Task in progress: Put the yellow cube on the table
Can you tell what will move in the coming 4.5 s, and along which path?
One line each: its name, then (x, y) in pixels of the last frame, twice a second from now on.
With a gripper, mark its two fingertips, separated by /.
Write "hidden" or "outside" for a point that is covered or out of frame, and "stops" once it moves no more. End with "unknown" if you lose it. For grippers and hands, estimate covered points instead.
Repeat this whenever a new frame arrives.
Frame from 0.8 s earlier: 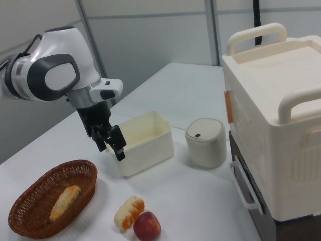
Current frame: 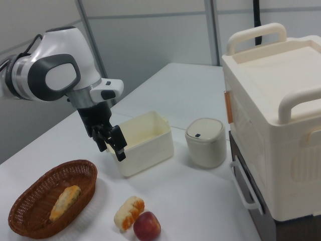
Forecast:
gripper: (124, 160)/(107, 151) (126, 161)/(107, 153) (151, 178)/(128, 170) outside outside outside outside (184, 210)/(169, 205) (167, 182)/(146, 174) (133, 160)/(115, 152)

